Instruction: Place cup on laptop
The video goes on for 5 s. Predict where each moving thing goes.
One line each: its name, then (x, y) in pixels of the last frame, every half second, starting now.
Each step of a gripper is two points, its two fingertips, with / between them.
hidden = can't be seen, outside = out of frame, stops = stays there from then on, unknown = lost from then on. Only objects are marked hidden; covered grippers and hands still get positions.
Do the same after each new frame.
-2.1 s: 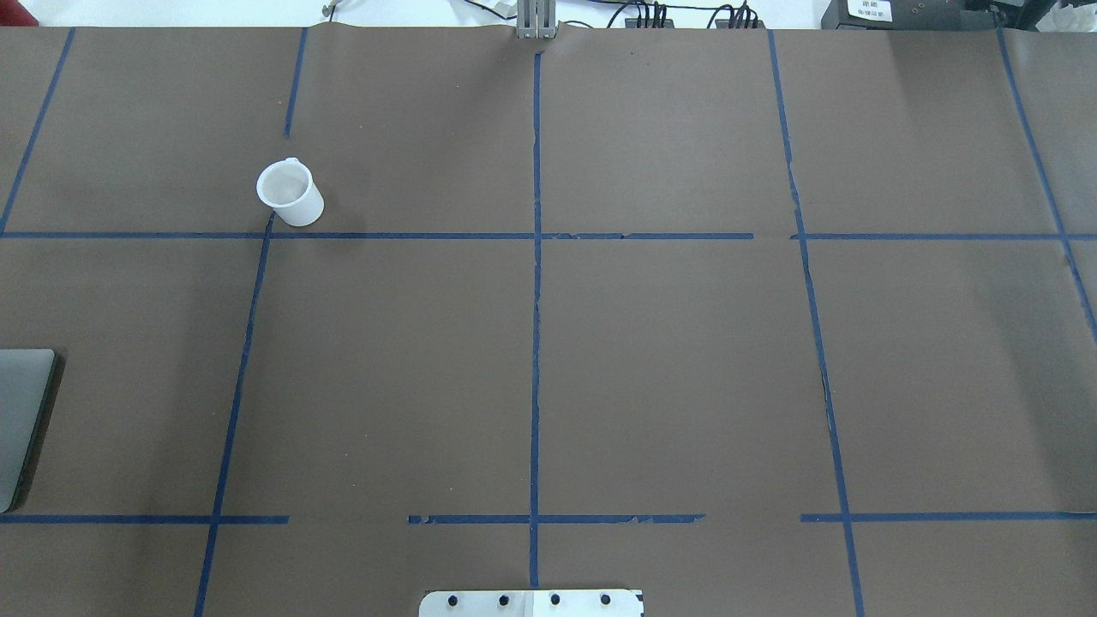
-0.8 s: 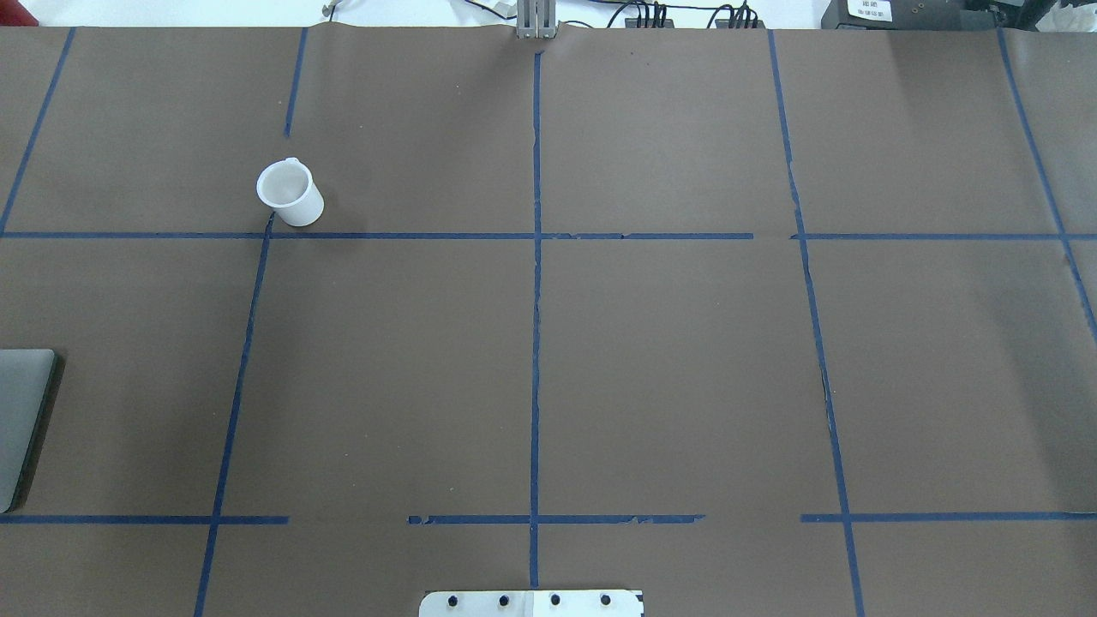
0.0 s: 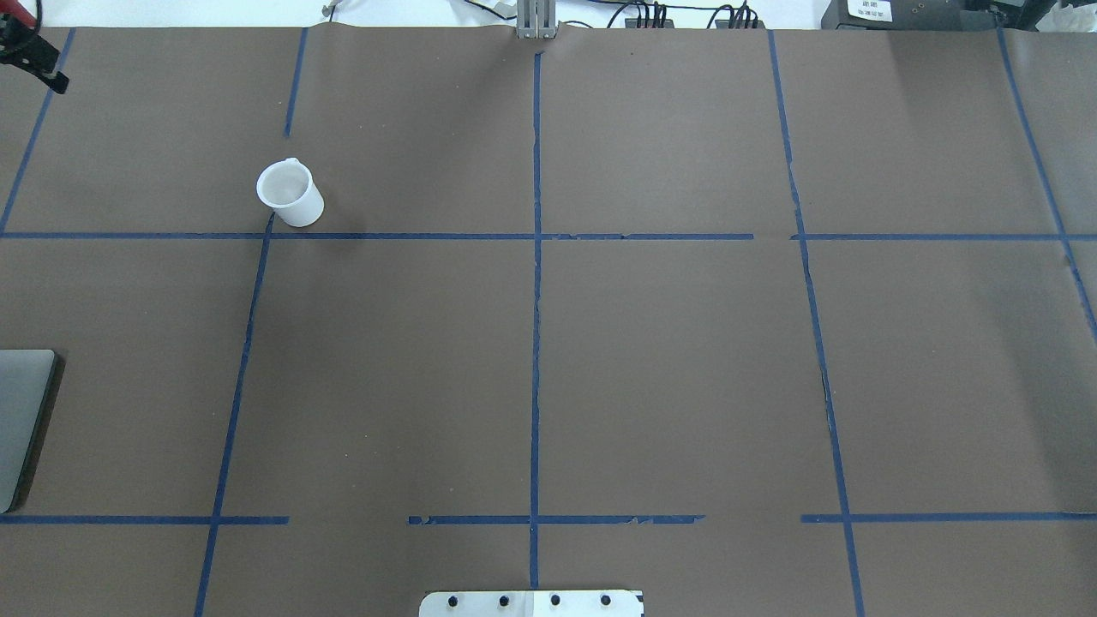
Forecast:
white cup: (290, 192) (290, 192) (290, 192) (290, 192) (291, 194) (293, 206) (285, 201) (231, 178) (146, 150) hidden hidden
robot's left gripper: outside/(61, 88) (169, 126)/(230, 126) (250, 160)/(308, 157) (269, 164)/(325, 162) (276, 185)/(329, 184) (294, 194)/(317, 194) (300, 196)/(309, 195) (261, 153)/(270, 151) (159, 132)/(170, 132) outside outside

